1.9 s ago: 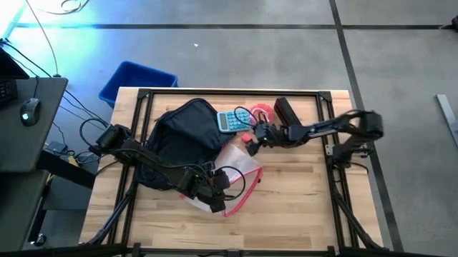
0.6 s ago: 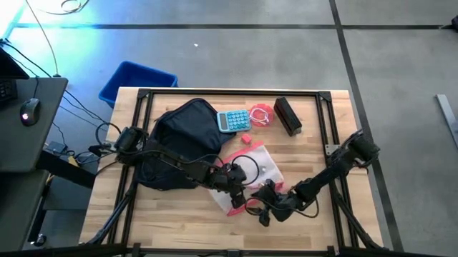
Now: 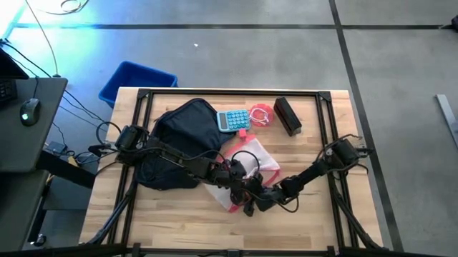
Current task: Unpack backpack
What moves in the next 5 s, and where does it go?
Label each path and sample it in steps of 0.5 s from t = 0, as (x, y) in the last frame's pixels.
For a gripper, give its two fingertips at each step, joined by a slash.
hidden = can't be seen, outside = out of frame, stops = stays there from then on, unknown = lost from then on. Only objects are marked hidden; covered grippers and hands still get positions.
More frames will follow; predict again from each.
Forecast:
translucent zip pouch with pink trim: (241, 173) (239, 178) (234, 182) (230, 187) (226, 190) (229, 189) (234, 188) (234, 190) (231, 193) (228, 197) (226, 201)
black pen: hidden hidden (257, 197) (266, 173) (263, 147) (260, 139) stops
small black sharpener: (259, 163) hidden hidden (242, 173) (239, 173) hidden hidden hidden hidden hidden hidden
robot's left gripper: (244, 182)/(244, 182) (239, 182)/(239, 182) (238, 189)/(238, 189) (229, 196)/(229, 196) (225, 199)/(225, 199) (231, 197)/(231, 197) (237, 196)/(237, 196) (247, 208)/(247, 208) (245, 205)/(245, 205) (239, 206)/(239, 206) (222, 208)/(222, 212)
robot's right gripper: (236, 196)/(239, 189) (243, 199)/(244, 199) (266, 201)/(266, 201) (282, 195)/(282, 195) (271, 149)/(272, 149) (261, 147)/(266, 144) (269, 198)/(270, 191) (260, 202)/(261, 196) (256, 201)/(256, 195) (241, 204)/(243, 191) (244, 206)/(247, 194)

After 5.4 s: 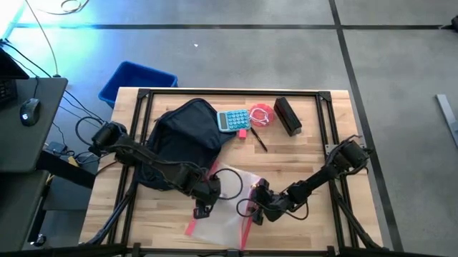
robot's left gripper: (210, 194)/(210, 199) (218, 199)/(218, 199) (208, 195)/(208, 195) (221, 200)/(221, 200) (225, 195)/(225, 195) (224, 194)/(224, 194) (222, 191)/(222, 191) (208, 203)/(208, 203) (215, 205)/(215, 205) (215, 201)/(215, 201) (212, 201)/(212, 201)
robot's right gripper: (244, 207)/(246, 196) (240, 209)/(242, 198) (240, 210)/(242, 198) (237, 211)/(238, 199) (229, 206)/(229, 193) (231, 212)/(229, 197) (224, 213)/(222, 200) (225, 210)/(224, 201) (226, 216)/(223, 201) (227, 213)/(225, 202) (244, 214)/(243, 203)

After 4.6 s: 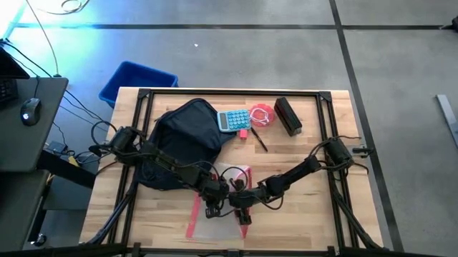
translucent zip pouch with pink trim: (218, 202) (219, 203) (209, 198) (209, 198) (209, 198) (209, 198) (207, 196) (198, 188) stops
small black sharpener: hidden hidden (255, 196) (244, 146) stops
robot's left gripper: (214, 201)/(214, 201) (211, 201)/(211, 201) (205, 190)/(205, 190) (207, 189)/(207, 189) (209, 190)/(209, 190) (228, 193)/(228, 193) (234, 195)/(235, 198) (214, 179)/(214, 181) (213, 183)/(213, 183) (211, 190)/(211, 190) (209, 188)/(209, 188)
robot's right gripper: (229, 213)/(227, 202) (249, 216)/(249, 205) (252, 195)/(256, 185) (238, 148)/(248, 141) (250, 149)/(258, 138) (273, 179)/(278, 167) (263, 191)/(267, 178) (254, 187)/(258, 174) (255, 152)/(264, 143) (259, 148)/(268, 144) (260, 148)/(266, 145)

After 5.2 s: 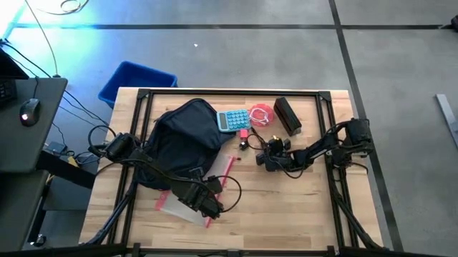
translucent zip pouch with pink trim: (196, 188) (196, 188) (195, 187) (194, 185) (197, 186) (205, 188) (213, 187) (207, 187) (210, 187) (206, 190) (200, 191)
black pen: (259, 139) (263, 163) (260, 170) (257, 177) (252, 183) (244, 185) (233, 179) hidden (221, 196) (212, 198) (205, 200)
robot's left gripper: (208, 187)/(208, 187) (207, 186)/(208, 188) (214, 181)/(219, 190) (215, 176)/(218, 182) (216, 179)/(216, 179) (225, 181)/(225, 181) (232, 173)/(232, 173) (224, 176)/(224, 176) (222, 172)/(222, 172) (217, 176)/(217, 176) (204, 178)/(204, 178)
robot's right gripper: (264, 148)/(265, 147) (268, 168)/(268, 168) (265, 181)/(265, 181) (264, 181)/(264, 181) (262, 193)/(262, 193) (253, 186)/(253, 186) (228, 181)/(228, 180) (223, 192)/(227, 186) (249, 194)/(250, 182) (249, 165)/(256, 157) (245, 154)/(244, 142)

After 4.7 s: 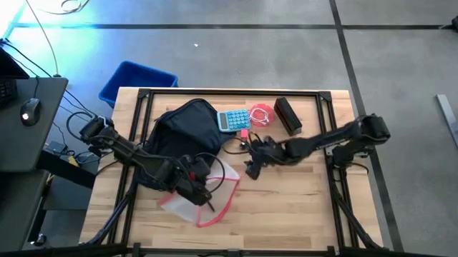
black pen: (206, 200) (205, 199) (206, 198) (209, 196) (217, 193) (217, 190) (213, 191) (206, 194) (206, 194) (208, 192) (213, 191)
pink eraser: (244, 133) (244, 133) (244, 133) (244, 133) (244, 133) (244, 133) (244, 133) (244, 133) hidden hidden (252, 162)
small black sharpener: (245, 145) hidden hidden (248, 156) hidden hidden hidden hidden hidden hidden hidden
robot's left gripper: (206, 178)/(206, 178) (204, 176)/(204, 176) (206, 174)/(206, 174) (209, 172)/(209, 172) (222, 172)/(222, 172) (216, 169)/(216, 169) (212, 169)/(212, 169) (209, 174)/(209, 174) (209, 174)/(209, 174) (210, 171)/(210, 171) (214, 170)/(214, 170)
robot's right gripper: (245, 162)/(250, 152) (246, 155)/(244, 144) (245, 152)/(244, 145) (248, 166)/(248, 161) (234, 187)/(235, 182) (217, 181)/(222, 171) (236, 191)/(237, 177) (242, 145)/(243, 134) (245, 142)/(240, 133) (250, 142)/(248, 137) (258, 171)/(258, 166)

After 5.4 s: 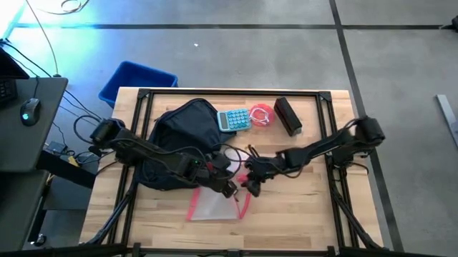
translucent zip pouch with pink trim: (218, 186) (220, 189) (221, 192) (223, 195) (225, 192) (228, 188) (227, 188) (226, 188) (224, 183) (224, 178) (224, 176)
small black sharpener: hidden hidden hidden hidden hidden hidden hidden (210, 199) (210, 193) (211, 188) (211, 187)
robot's left gripper: (234, 173)/(234, 173) (234, 177)/(234, 177) (232, 177)/(232, 177) (231, 177)/(231, 177) (231, 179)/(231, 179) (232, 172)/(232, 172) (232, 171)/(232, 171) (232, 177)/(232, 177) (233, 169)/(233, 169) (232, 164)/(232, 164) (233, 159)/(233, 159)
robot's right gripper: (241, 184)/(243, 180) (224, 176)/(228, 172) (230, 188)/(235, 179) (253, 185)/(260, 178) (236, 178)/(239, 175) (242, 174)/(242, 174) (252, 178)/(252, 178) (265, 177)/(267, 175) (262, 142)/(267, 136) (258, 127)/(260, 120) (254, 123)/(254, 122)

